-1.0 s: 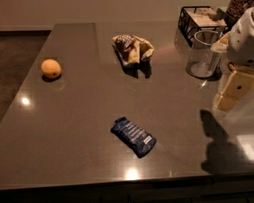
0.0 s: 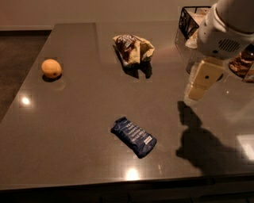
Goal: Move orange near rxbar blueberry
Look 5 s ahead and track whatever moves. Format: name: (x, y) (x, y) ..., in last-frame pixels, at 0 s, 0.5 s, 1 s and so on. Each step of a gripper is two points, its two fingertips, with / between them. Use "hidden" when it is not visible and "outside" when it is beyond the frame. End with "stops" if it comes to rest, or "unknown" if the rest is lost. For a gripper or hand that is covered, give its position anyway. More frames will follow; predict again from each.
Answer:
orange: (51, 69) (51, 69) (51, 69) (51, 69) (51, 69) (51, 69) (51, 69) (51, 67) (51, 60) (58, 54) (82, 71)
robot gripper with tan fingers: (190, 103)/(187, 44) (149, 94)/(151, 40) (106, 88)/(113, 37) (70, 83)/(79, 34) (49, 81)/(61, 35) (43, 85)/(62, 45) (45, 83)/(61, 56) (48, 78)/(58, 60) (48, 71)/(58, 54) (55, 67)/(63, 47) (80, 87)/(87, 63)

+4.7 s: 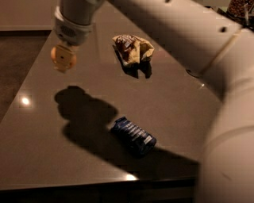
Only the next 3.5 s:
orange: (63, 57) (91, 78) (107, 94) (114, 103) (114, 104) (114, 105) stops
robot gripper with tan fingers: (60, 71)/(69, 50) (89, 94)/(96, 70) (106, 110)/(111, 86) (112, 119)/(118, 94) (111, 120)/(117, 96) (109, 124)/(117, 91) (107, 129)/(118, 86) (105, 132)/(118, 82)

